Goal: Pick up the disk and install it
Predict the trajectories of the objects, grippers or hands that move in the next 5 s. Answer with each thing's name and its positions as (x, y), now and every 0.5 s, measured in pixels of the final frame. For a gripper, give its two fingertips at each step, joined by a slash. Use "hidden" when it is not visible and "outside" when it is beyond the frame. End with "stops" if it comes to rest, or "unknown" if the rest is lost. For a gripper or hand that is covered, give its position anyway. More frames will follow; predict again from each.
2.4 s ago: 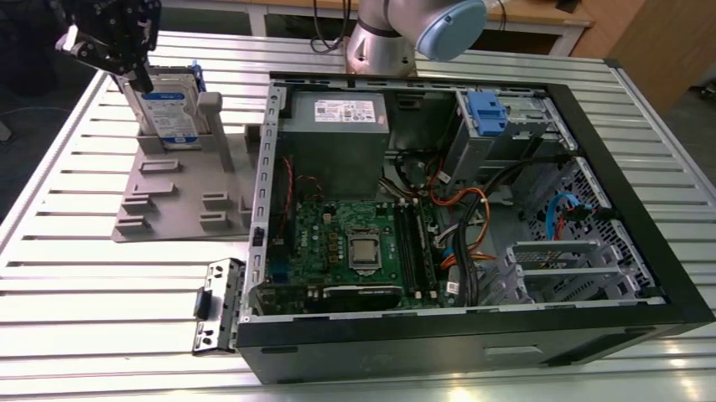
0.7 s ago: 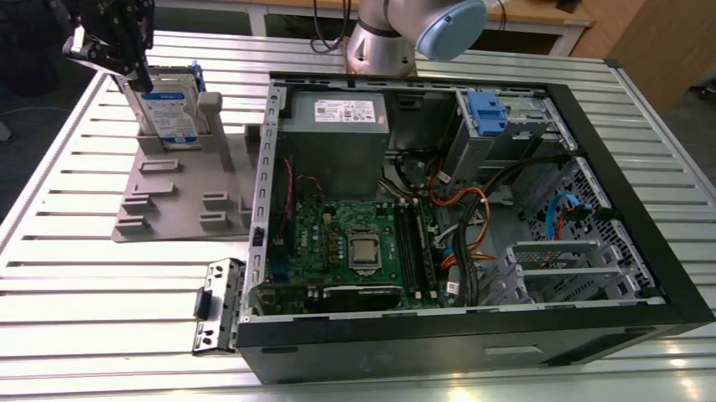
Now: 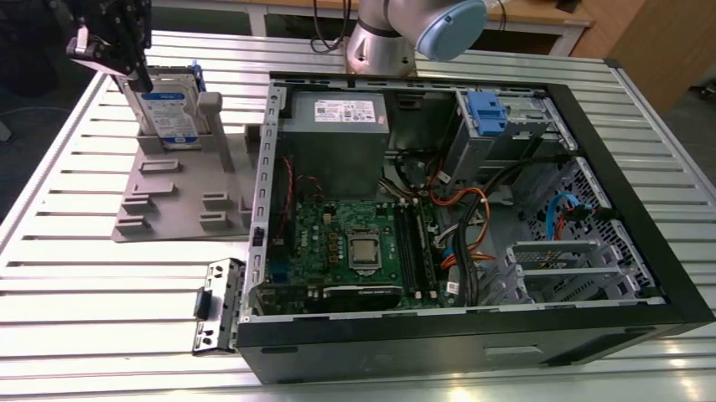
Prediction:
gripper: (147, 97)/(147, 97) (147, 97)/(147, 97) (147, 97)/(147, 97) (147, 97)/(147, 97) (149, 92)/(144, 102) (151, 87)/(142, 106) (151, 84)/(141, 106) (154, 75)/(144, 96) (156, 67)/(147, 87) (154, 69)/(145, 89) (153, 73)/(145, 94)

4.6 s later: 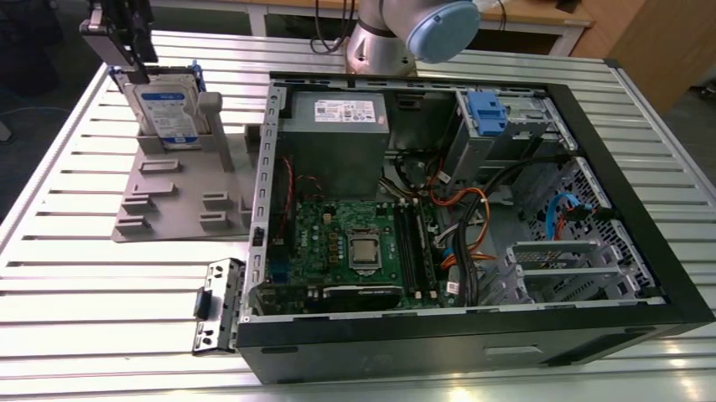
gripper: (153, 70)/(145, 90) (153, 74)/(145, 95) (154, 79)/(147, 99) (157, 84)/(150, 104) (159, 89)/(152, 109) stops

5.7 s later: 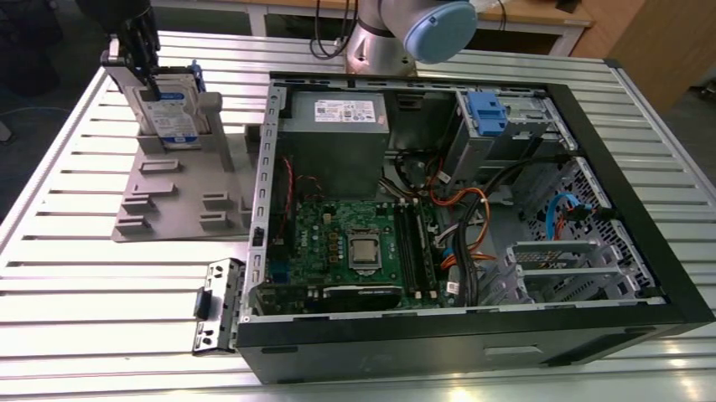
hard disk in blue caddy: (167, 108) (166, 107) (166, 106) (165, 104) (165, 103) (164, 101) (164, 99) (163, 98) (162, 96) stops
gripper: (161, 93)/(157, 105) (161, 92)/(156, 104) (160, 90)/(155, 102) (159, 88)/(155, 100) (158, 87)/(154, 99) (158, 86)/(154, 98) (157, 84)/(153, 97) (156, 82)/(152, 95) (155, 80)/(151, 92) stops

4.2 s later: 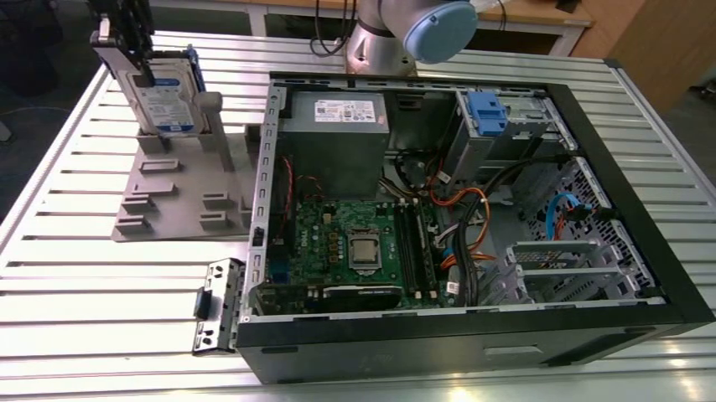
hard disk in blue caddy: (162, 95) (161, 93) (160, 91) (160, 90) (159, 87) (158, 86) (157, 84) (157, 82) stops
gripper: (155, 79)/(150, 91) (154, 77)/(149, 89) (153, 75)/(148, 87) (152, 73)/(147, 85) (151, 70)/(146, 83) (150, 68)/(145, 80) (149, 66)/(144, 78) (148, 64)/(143, 76) stops

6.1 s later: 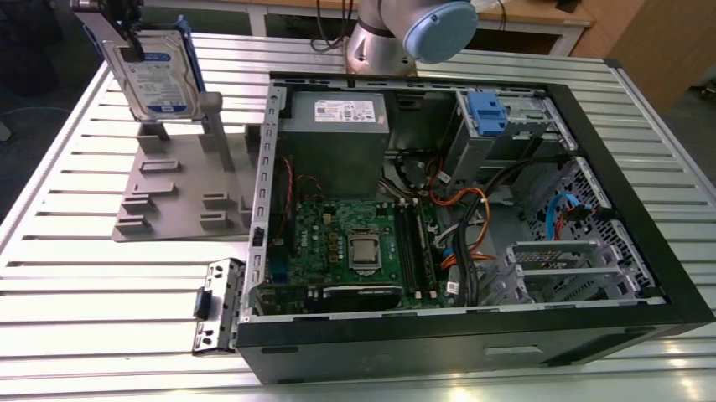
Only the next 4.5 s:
hard disk in blue caddy: (153, 74) (152, 71) (151, 69) (150, 68) (149, 66) (148, 63) (148, 61) (147, 59) stops
gripper: (144, 55)/(139, 67) (143, 53)/(137, 65) (142, 50)/(136, 63) (141, 48)/(136, 60) (140, 46)/(134, 58) (139, 44)/(134, 56) (138, 42)/(132, 54) (137, 40)/(131, 52) stops

